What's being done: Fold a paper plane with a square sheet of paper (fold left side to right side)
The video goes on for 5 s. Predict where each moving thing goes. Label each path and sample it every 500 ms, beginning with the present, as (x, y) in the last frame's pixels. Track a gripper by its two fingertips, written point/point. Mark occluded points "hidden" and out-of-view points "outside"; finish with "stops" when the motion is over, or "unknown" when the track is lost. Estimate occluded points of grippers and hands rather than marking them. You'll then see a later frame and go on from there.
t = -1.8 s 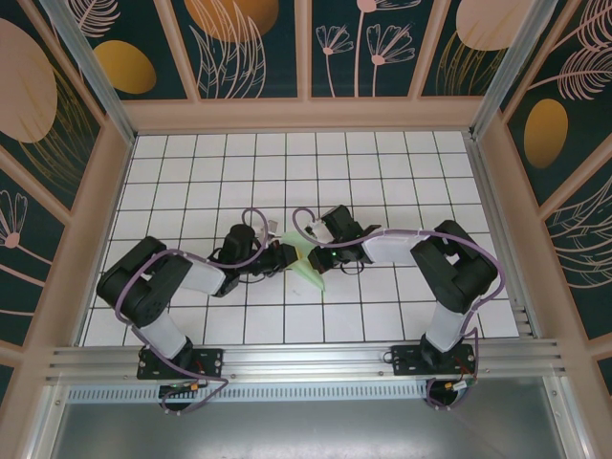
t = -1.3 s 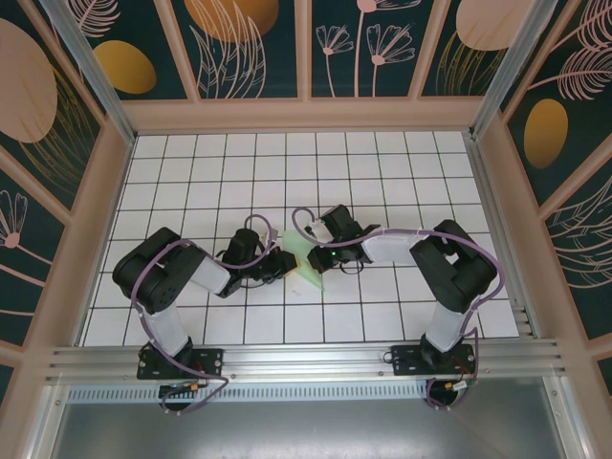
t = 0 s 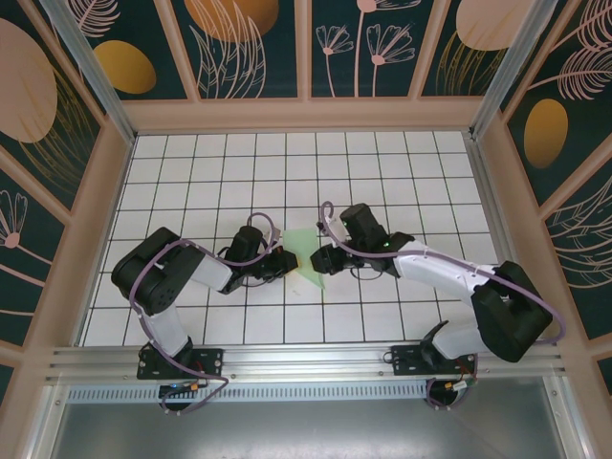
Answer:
light green folded paper: (302, 254) (302, 254) (302, 254) (302, 254) (303, 255) (309, 257) (314, 260) stops
robot's left gripper: (299, 265)/(300, 264) (299, 265)/(300, 264) (299, 265)/(300, 264) (299, 265)/(300, 264) (299, 265)/(300, 264) (299, 265)/(300, 264) (294, 260)/(295, 259) (305, 262)/(306, 262) (317, 274)/(318, 274) stops
robot's right gripper: (310, 263)/(315, 261) (305, 284)/(309, 282) (308, 281)/(312, 280) (310, 282)/(313, 281) (313, 282)/(316, 281) (319, 286)/(321, 286) (323, 289)/(325, 289) stops

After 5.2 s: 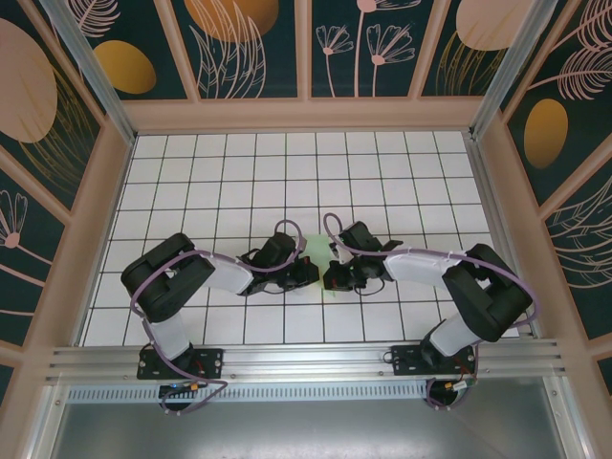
robot's left gripper: (319, 277)/(319, 277) (319, 277)/(320, 276) (319, 277)/(320, 277) (319, 277)/(320, 276) (319, 276)/(320, 276) (315, 273)/(317, 273) (288, 254)/(292, 253) (275, 249)/(287, 245) (287, 260)/(297, 255) (295, 262)/(304, 257) (304, 260)/(306, 259)
robot's right gripper: (325, 287)/(326, 287) (323, 289)/(324, 289) (326, 293)/(326, 293) (336, 296)/(337, 296) (329, 286)/(330, 286) (332, 290)/(333, 291) (332, 290)/(333, 291) (333, 276)/(337, 276) (330, 265)/(340, 266) (332, 265)/(341, 266) (336, 258)/(346, 259)

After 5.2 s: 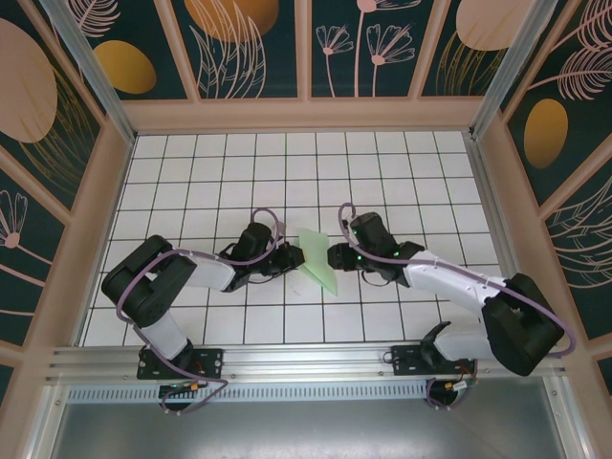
light green folded paper: (318, 258) (316, 256) (312, 254) (310, 252) stops
robot's left gripper: (304, 260)/(306, 258) (305, 258)/(306, 257) (305, 255)/(305, 254) (304, 253)/(305, 252) (304, 252)/(305, 252) (304, 252)/(305, 251) (300, 250)/(305, 247) (278, 236)/(289, 229) (290, 251)/(296, 247) (308, 252)/(313, 248) (309, 254)/(314, 250)
robot's right gripper: (331, 256)/(342, 255) (321, 285)/(334, 280) (317, 279)/(333, 272) (317, 279)/(334, 272) (319, 277)/(332, 272) (322, 275)/(332, 271) (322, 274)/(329, 271) (319, 275)/(325, 272) (318, 272)/(324, 269) stops

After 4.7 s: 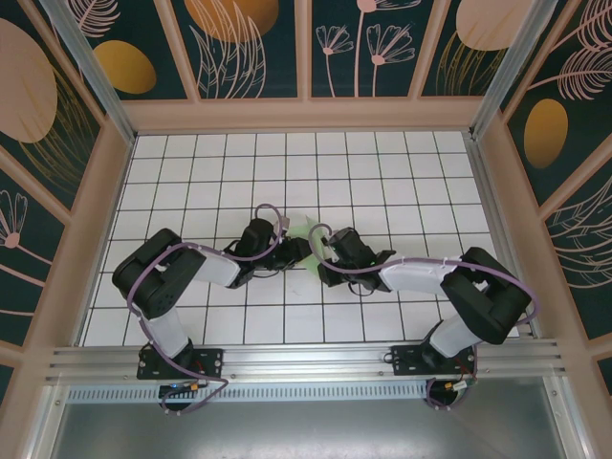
robot's left gripper: (309, 254)/(314, 250) (309, 254)/(314, 250) (311, 252)/(317, 248) (311, 250)/(317, 245) (312, 252)/(318, 247) (310, 256)/(316, 251) (310, 256)/(316, 252) (307, 258)/(312, 254) (301, 250)/(306, 247) (294, 256)/(299, 254) (297, 254)/(300, 252)
robot's right gripper: (322, 271)/(327, 269) (321, 271)/(325, 270) (321, 273)/(326, 272) (321, 273)/(325, 272) (321, 273)/(325, 272) (320, 271)/(325, 269) (318, 266)/(323, 264) (318, 266)/(321, 265) (317, 267)/(320, 266) (316, 267)/(318, 266) (310, 268)/(313, 267)

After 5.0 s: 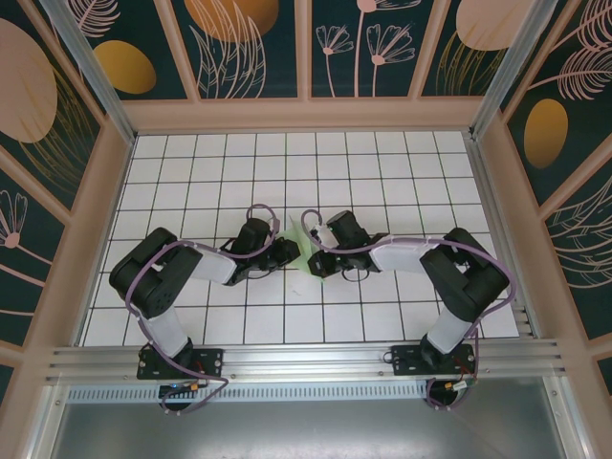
robot's left gripper: (297, 254)/(300, 252) (297, 254)/(301, 252) (298, 254)/(301, 252) (298, 254)/(302, 252) (298, 254)/(302, 252) (299, 254)/(302, 252) (297, 255)/(301, 252) (303, 242)/(308, 239) (302, 249)/(310, 245) stops
robot's right gripper: (310, 268)/(313, 267) (313, 266)/(317, 265) (317, 262)/(322, 260) (316, 260)/(323, 256) (313, 259)/(318, 255) (315, 258)/(319, 256) (315, 261)/(319, 259) (315, 261)/(319, 259) (315, 262)/(319, 259) (315, 255)/(324, 251) (319, 263)/(328, 259)

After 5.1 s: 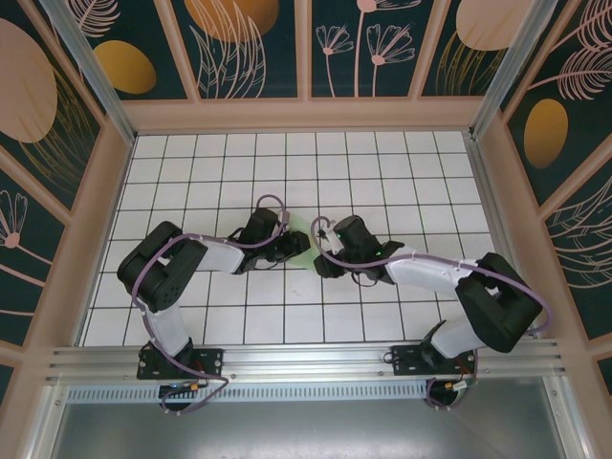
robot's right gripper: (318, 264)/(328, 259) (319, 270)/(328, 265) (320, 272)/(329, 267) (322, 271)/(328, 268) (324, 270)/(326, 269) (324, 269)/(328, 267) (325, 269)/(329, 267) (326, 270)/(331, 267) (323, 241)/(329, 240) (317, 239)/(322, 239) (314, 238)/(317, 237)

